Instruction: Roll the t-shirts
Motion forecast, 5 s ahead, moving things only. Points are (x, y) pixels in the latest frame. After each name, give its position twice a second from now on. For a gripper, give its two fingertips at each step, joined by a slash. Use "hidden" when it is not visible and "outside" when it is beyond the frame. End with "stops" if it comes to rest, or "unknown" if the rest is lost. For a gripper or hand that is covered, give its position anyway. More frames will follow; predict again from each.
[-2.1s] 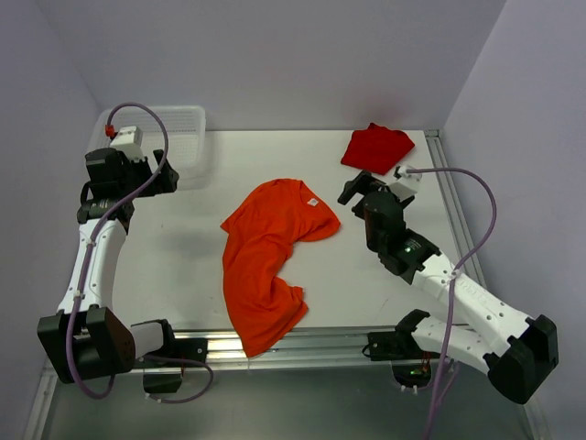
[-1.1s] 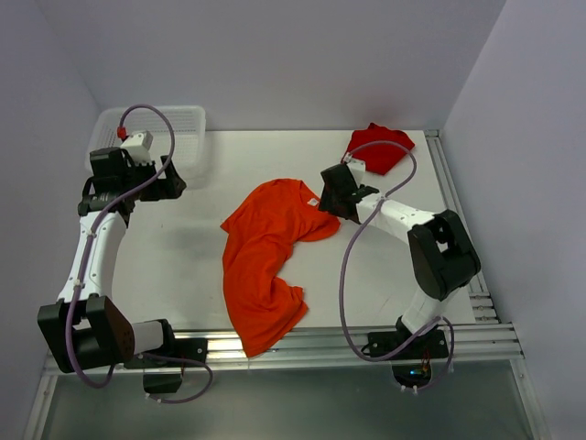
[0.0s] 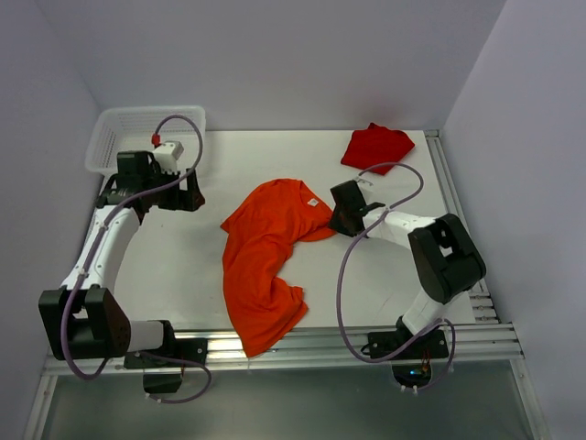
orange t-shirt: (267, 257) (266, 256) (270, 257) (271, 257) (271, 257) (272, 257) (273, 256) (284, 220) (280, 178) (242, 158) (202, 163)
robot's left gripper: (179, 197)/(204, 201) (210, 220)/(224, 223) (224, 219)/(234, 220) (236, 215)/(236, 215) (235, 215)/(235, 215) (232, 218)/(240, 220) (238, 218)/(238, 218) (212, 139)/(212, 139) (155, 81)/(155, 81) (72, 49)/(72, 49) (64, 17)/(64, 17)
robot's right gripper: (334, 226)/(341, 228) (339, 217)/(339, 217) (342, 202)/(342, 202) (344, 204)/(344, 204) (347, 202)/(347, 202) (347, 202)/(347, 202) (348, 202)/(348, 202) (362, 172)/(362, 172) (379, 139)/(379, 139) (340, 125)/(340, 125) (294, 124)/(294, 124)

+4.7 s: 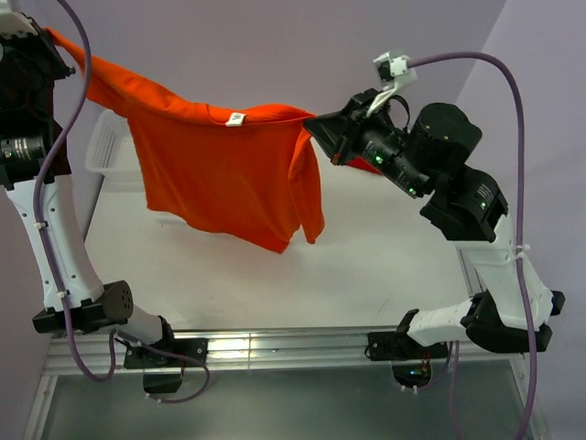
orange t-shirt: (217, 156) (222, 179) (279, 216) (290, 226) (291, 226) (290, 226) (290, 226) (290, 226) (293, 223) (297, 223) (295, 228)
robot's left gripper: (47, 30)/(47, 30) (144, 32)/(144, 32) (277, 115)/(277, 115) (279, 132)/(294, 141) (251, 162)/(265, 173) (258, 263)/(267, 280) (279, 277)/(284, 295) (283, 273)/(284, 276) (271, 245)/(271, 245) (238, 227)/(238, 227) (269, 208)/(273, 213)
robot's right gripper: (306, 119)/(306, 119) (315, 142)/(315, 142) (382, 200)/(382, 200) (386, 220)/(386, 220) (394, 215)/(394, 215) (388, 208)/(388, 208) (387, 207)/(387, 207) (387, 207)/(387, 207) (394, 206)/(394, 206) (404, 184)/(404, 184) (395, 193)/(395, 193)

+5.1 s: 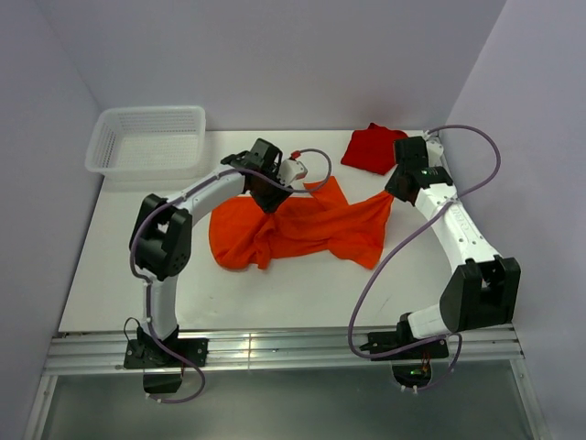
orange t-shirt: (297, 227) (296, 228) (296, 228) (296, 228) (296, 228) (296, 228) (302, 224) (283, 177) (283, 163) (289, 179) (290, 133)
robot's left gripper: (268, 200)/(275, 211) (253, 215)/(262, 227) (261, 251)/(269, 263) (258, 253)/(266, 265) (260, 259)/(267, 269) (262, 262)/(262, 262) (240, 202)/(240, 202) (164, 154)/(164, 154) (118, 116)/(118, 116) (130, 103)/(130, 103) (161, 64)/(161, 64)
robot's right gripper: (397, 192)/(397, 192) (395, 192)/(395, 192) (393, 202)/(393, 202) (392, 204)/(392, 204) (392, 204)/(392, 204) (392, 204)/(392, 204) (394, 190)/(394, 190) (421, 143)/(421, 143) (440, 135)/(440, 135) (444, 121)/(444, 121) (408, 93)/(408, 93)

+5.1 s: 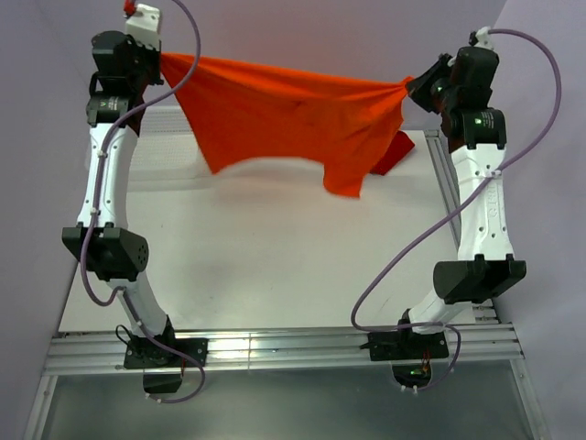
orange t-shirt: (289, 115) (304, 130) (309, 192) (309, 193) (310, 194) (310, 194) (310, 194) (310, 196) (308, 202) stops
robot's left gripper: (154, 56)/(154, 56) (172, 145)/(172, 145) (196, 219)/(196, 219) (195, 228)/(195, 228) (193, 234)/(193, 234) (194, 234)/(194, 234) (193, 233)/(193, 233) (193, 233)/(193, 233) (196, 234)/(197, 235) (196, 245)/(202, 254) (195, 246)/(202, 258)
robot's right gripper: (410, 85)/(410, 85) (403, 149)/(403, 149) (393, 205)/(393, 205) (396, 208)/(396, 208) (393, 205)/(404, 214) (364, 240)/(376, 249) (354, 267)/(365, 274) (347, 272)/(348, 273) (363, 264)/(363, 264) (380, 266)/(380, 266) (387, 261)/(387, 261)

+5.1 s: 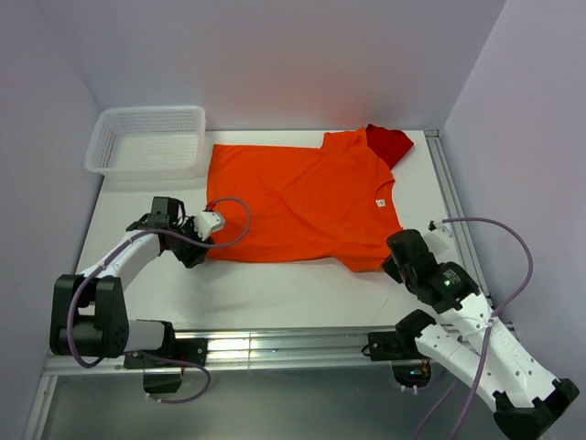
robot's left gripper: (196, 249)/(204, 260) (203, 252)/(205, 254) (193, 257)/(194, 258) (185, 253)/(192, 262) (189, 245)/(198, 257) (197, 256)/(204, 268) (196, 254)/(202, 266) (198, 253)/(201, 258) (197, 265)/(197, 265) (191, 273)/(191, 273) (192, 261)/(192, 261)

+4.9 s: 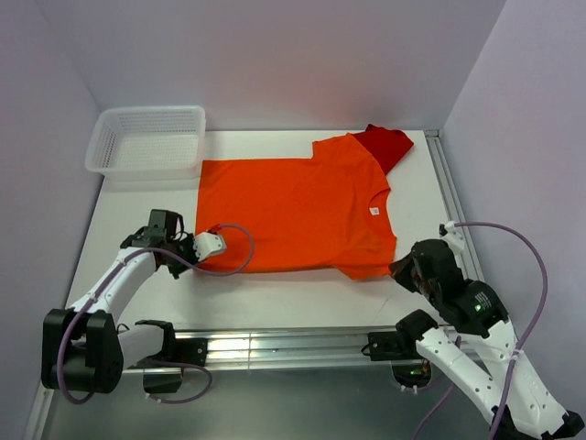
orange t-shirt: (299, 212) (298, 209) (301, 200) stops
robot's left gripper: (192, 267)/(192, 267) (196, 248)/(196, 248) (198, 230)/(198, 230) (199, 219)/(199, 219) (196, 212)/(202, 217) (192, 211)/(203, 219) (191, 225)/(202, 232) stops
robot's right gripper: (392, 266)/(392, 266) (381, 235)/(381, 235) (381, 198)/(381, 198) (377, 193)/(377, 193) (374, 194)/(374, 194) (375, 190)/(375, 190) (370, 182)/(370, 182) (366, 190)/(376, 195) (345, 208)/(354, 211) (341, 208)/(348, 211) (343, 203)/(343, 203)

